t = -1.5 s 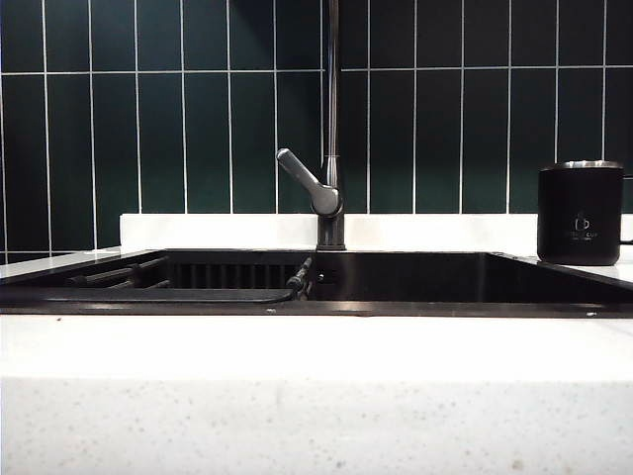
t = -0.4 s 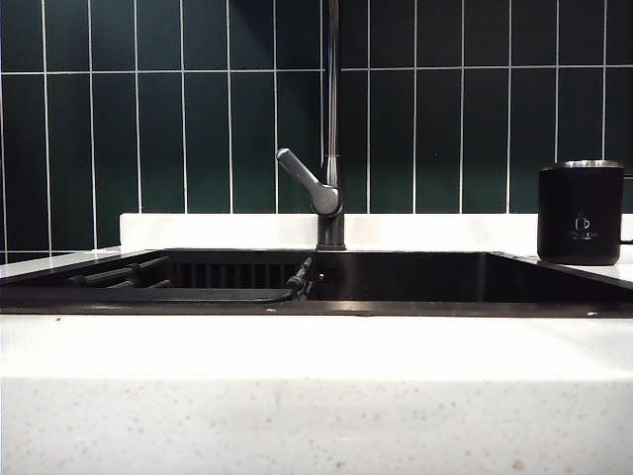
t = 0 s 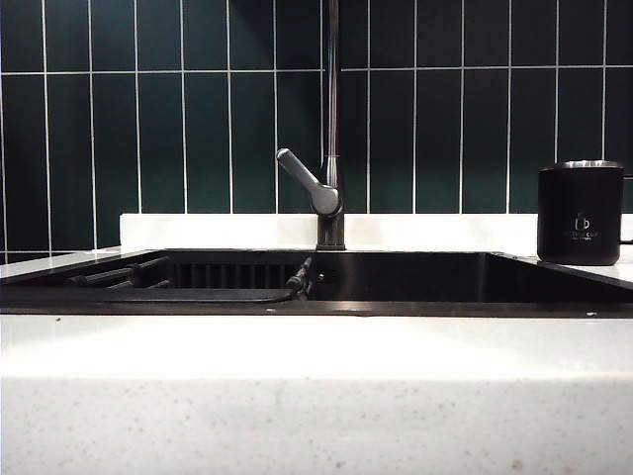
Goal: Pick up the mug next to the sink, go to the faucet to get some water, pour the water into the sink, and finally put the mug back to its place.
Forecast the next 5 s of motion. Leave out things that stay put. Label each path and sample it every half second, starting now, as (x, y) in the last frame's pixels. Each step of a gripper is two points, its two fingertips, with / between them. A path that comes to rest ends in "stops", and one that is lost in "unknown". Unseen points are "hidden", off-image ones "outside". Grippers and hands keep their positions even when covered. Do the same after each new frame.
black mug with steel rim: (582, 213) (582, 213) (582, 213) (582, 213) (582, 213) (582, 213) (582, 213) (580, 212) (574, 208) (537, 166) (468, 111)
robot's left gripper: outside outside (53, 64)/(66, 61) (122, 75)/(135, 71) (166, 131)/(181, 127) (179, 157)/(195, 153) (181, 165)/(196, 161) (181, 164)/(196, 162) (181, 164)/(196, 162) (197, 143)/(211, 139) (233, 143)/(245, 138)
robot's right gripper: outside outside outside outside outside outside (627, 213)/outside (629, 201)/outside (631, 200)/outside (576, 155)/(579, 155) (504, 94)/(507, 94)

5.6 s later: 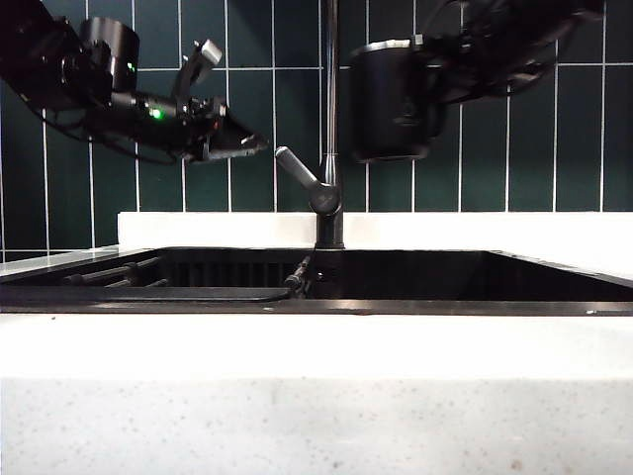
black mug with steel rim: (392, 102) (360, 72) (327, 43) (319, 39) (323, 51) (328, 55) (328, 59) (331, 62) (334, 65) (336, 68) (339, 70)
robot's left gripper: (257, 147)/(267, 143) (266, 179)/(276, 176) (283, 164)/(296, 160) (294, 162)/(305, 158) (300, 147)/(308, 141) (300, 139)/(308, 134) (297, 151)/(305, 146) (298, 155)/(305, 149) (277, 170)/(290, 169) (290, 140)/(298, 139) (294, 128)/(301, 125)
robot's right gripper: (428, 102)/(430, 102) (385, 96)/(388, 96) (364, 62)/(366, 64) (359, 52)/(361, 53) (363, 63)/(365, 64) (364, 64)/(367, 65) (365, 70)/(368, 71) (367, 71)/(370, 72) (372, 75)/(375, 76) stops

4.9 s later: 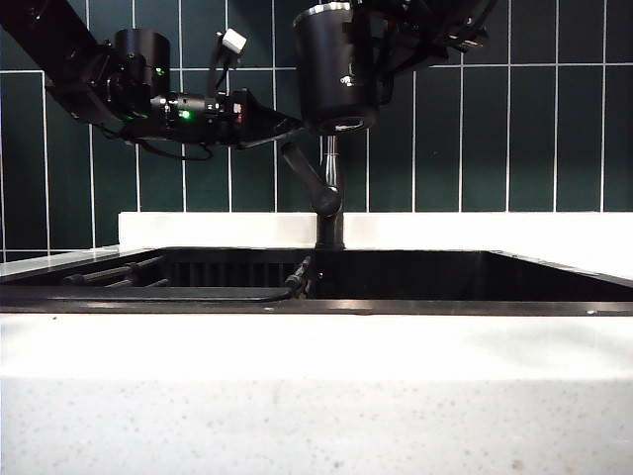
black mug with steel rim: (338, 69) (340, 72) (342, 73) (343, 73) (341, 73) (335, 71) (350, 74) (369, 79) (395, 91) (447, 129) (473, 153)
robot's left gripper: (296, 128)/(302, 125) (295, 144)/(305, 144) (306, 147)/(313, 144) (298, 154)/(310, 153) (297, 156)/(309, 155) (296, 158)/(308, 158) (288, 163)/(304, 163) (283, 135)/(297, 132) (273, 47)/(276, 44) (227, 57)/(228, 56) (171, 57)/(171, 56)
robot's right gripper: (375, 76)/(378, 76) (377, 77)/(380, 77) (380, 77)/(382, 78) (379, 77)/(382, 77) (379, 78)/(381, 79) (370, 76)/(372, 76) (371, 78)/(373, 78) (376, 80)/(378, 80) (424, 71)/(426, 71) (456, 102)/(458, 100) (463, 110)/(464, 108)

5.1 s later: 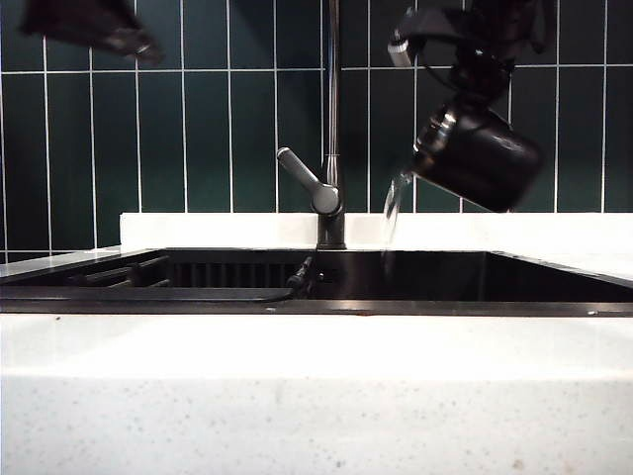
black mug with steel rim: (478, 158) (492, 165) (496, 186) (478, 159) (478, 162) (472, 165) (457, 165) (513, 112) (544, 158) (571, 200) (575, 198)
robot's left gripper: (156, 60)/(156, 59) (106, 62)/(107, 62) (76, 37)/(77, 36) (71, 44)/(72, 43) (70, 45)/(71, 44) (70, 45)/(71, 44) (67, 50)/(68, 49) (41, 87)/(42, 86) (24, 80)/(25, 79) (5, 59)/(6, 58) outside
robot's right gripper: (465, 124)/(466, 122) (459, 145)/(459, 143) (462, 157)/(462, 155) (448, 122)/(448, 119) (447, 125)/(446, 123) (435, 126)/(434, 124) (466, 118)/(467, 116) (554, 87)/(556, 86) (574, 153)/(577, 153) (625, 182)/(629, 182) (628, 193)/(631, 193)

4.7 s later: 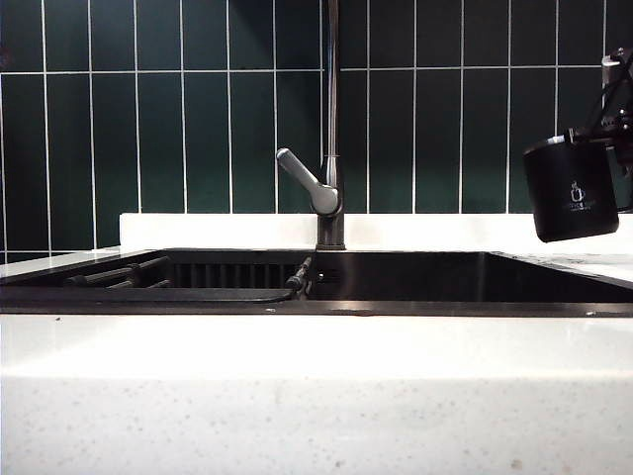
black mug with steel rim: (573, 188) (576, 203) (580, 210) stops
robot's left gripper: (3, 59)/(4, 58) outside outside outside outside outside outside outside outside outside outside
robot's right gripper: (627, 173)/(631, 172) (629, 195)/outside outside outside outside outside outside outside outside outside outside

